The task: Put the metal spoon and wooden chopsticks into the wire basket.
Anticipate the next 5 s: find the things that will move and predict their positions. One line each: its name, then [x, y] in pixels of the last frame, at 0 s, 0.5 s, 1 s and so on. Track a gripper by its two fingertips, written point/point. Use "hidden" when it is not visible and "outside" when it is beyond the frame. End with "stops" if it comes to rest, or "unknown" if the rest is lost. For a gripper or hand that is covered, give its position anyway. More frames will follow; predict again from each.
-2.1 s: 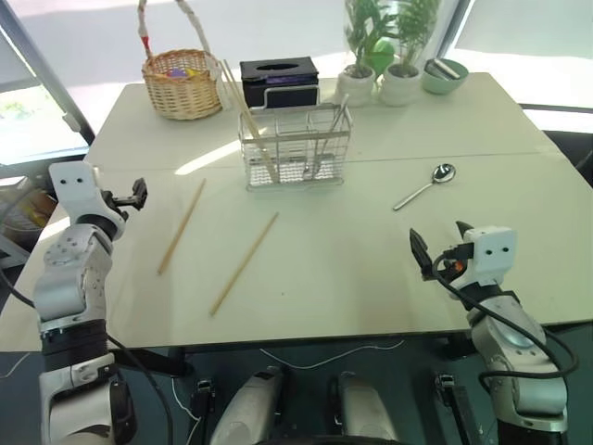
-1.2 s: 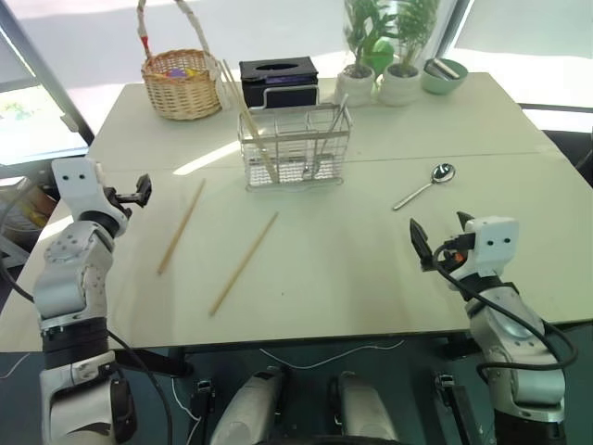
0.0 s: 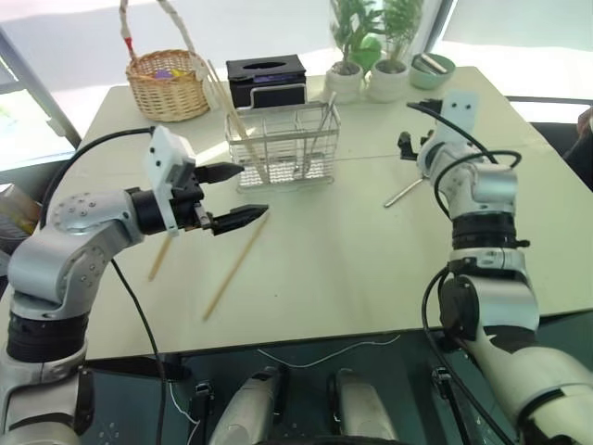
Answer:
metal spoon: [418, 182] [418, 182] [416, 181] [414, 181] [411, 180] [411, 180] [411, 180] [412, 180] [413, 180] hidden [313, 56]
wooden chopstick: [172, 232] [170, 232] [170, 232] [168, 234] [167, 234] [167, 234] [167, 234] [167, 234] [166, 234] [159, 235] [159, 235]
left gripper: [270, 207]/[245, 168] [271, 206]/[247, 168] [275, 201]/[251, 162] [278, 209]/[255, 168] [278, 203]/[254, 164] [279, 197]/[255, 157] [279, 195]/[254, 156] [278, 193]/[253, 154] [275, 184]/[247, 146] [262, 145]/[227, 112] [244, 136]/[204, 108]
right gripper: [403, 133]/[448, 131] [399, 162]/[443, 159] [399, 179]/[443, 178] [415, 181]/[429, 179] [416, 179]/[423, 177] [414, 175]/[423, 175] [407, 173]/[421, 173] [403, 181]/[418, 182] [404, 162]/[410, 163] [384, 71]/[390, 71] [316, 32]/[322, 32]

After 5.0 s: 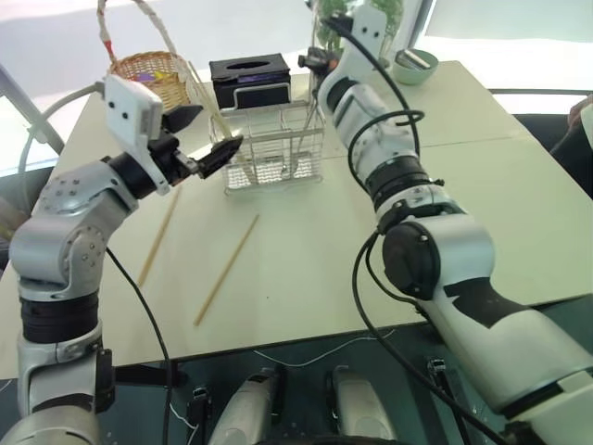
metal spoon: [313, 56] [306, 114] [313, 136] [321, 137] [329, 137] [330, 138] [333, 139] [333, 140] [334, 139] [342, 141] [342, 141]
wooden chopstick: [159, 235] [159, 236] [162, 235] [168, 232] [174, 229] [174, 229] [178, 227] [180, 226] [172, 184] [213, 68] [241, 68]
wooden chopstick: [227, 270] [225, 271] [228, 269] [232, 268] [237, 266] [237, 267] [240, 266] [241, 265] [241, 266] [247, 263] [246, 263]
left gripper: [244, 136]/[204, 108] [236, 136]/[195, 108] [233, 134]/[192, 107] [225, 148]/[186, 125] [205, 179]/[168, 164] [206, 200]/[165, 191] [203, 202]/[172, 197] [201, 199]/[189, 197] [182, 143]/[175, 142] [205, 1]/[198, 0] [236, 2]/[231, 1]
right gripper: [316, 32]/[322, 32] [293, 57]/[329, 53] [291, 52]/[338, 43] [305, 70]/[344, 47] [319, 220]/[341, 178] [321, 249]/[344, 210] [321, 247]/[346, 210] [321, 246]/[346, 210] [326, 242]/[352, 206] [327, 236]/[356, 203] [331, 240]/[362, 209]

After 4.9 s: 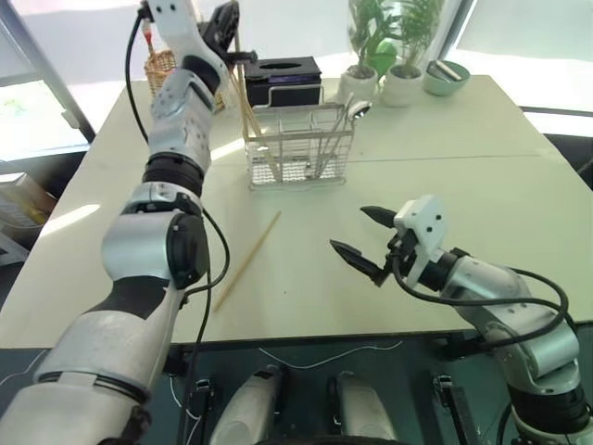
metal spoon: [343, 141] [340, 140] [341, 140] [340, 140] [330, 139] [337, 139] [341, 140] [341, 140] [341, 140] [326, 138] [345, 140]
wooden chopstick: [241, 79] [246, 54] [258, 74] [270, 112] [266, 120] [273, 121] [277, 121] [277, 121] [277, 121] [261, 122] [281, 121]
wooden chopstick: [247, 262] [245, 263] [246, 263] [246, 263] [240, 266] [244, 264] [246, 262] [243, 261] [226, 251] [196, 257] [219, 121]
left gripper: [237, 3]/[232, 2] [242, 3]/[237, 3] [261, 11]/[256, 10] [274, 29]/[236, 24] [243, 66]/[206, 48] [230, 177]/[202, 151] [261, 223]/[234, 201] [274, 236]/[251, 217] [263, 223]/[258, 219] [234, 228]/[230, 223] [222, 78]/[221, 72]
right gripper: [329, 240]/[359, 208] [336, 239]/[369, 209] [338, 236]/[372, 207] [341, 233]/[376, 204] [340, 230]/[372, 201] [332, 241]/[361, 209] [331, 243]/[359, 212] [331, 241]/[362, 211] [333, 239]/[364, 210] [333, 243]/[363, 213] [328, 244]/[356, 212]

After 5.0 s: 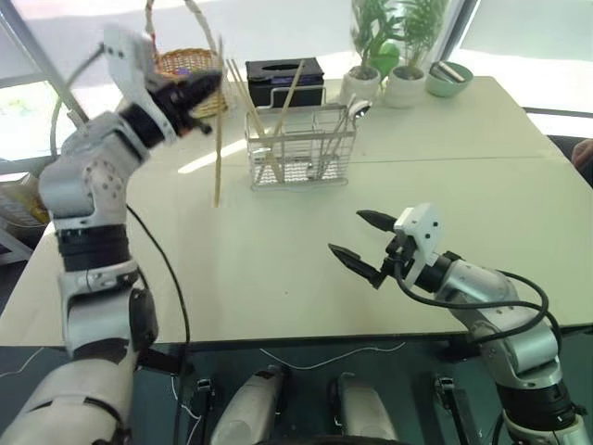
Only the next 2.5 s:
wooden chopstick: [219, 121] [228, 79] [244, 56] [258, 53] [256, 79] [264, 114]
left gripper: [222, 78]/[221, 72] [222, 29]/[218, 27] [240, 0]/[235, 0] [259, 0]/[254, 0] [256, 4]/[246, 3] [264, 27]/[228, 15]
right gripper: [328, 244]/[356, 212] [329, 244]/[358, 214] [329, 245]/[360, 216] [333, 242]/[365, 213] [337, 240]/[370, 212] [340, 232]/[374, 202]

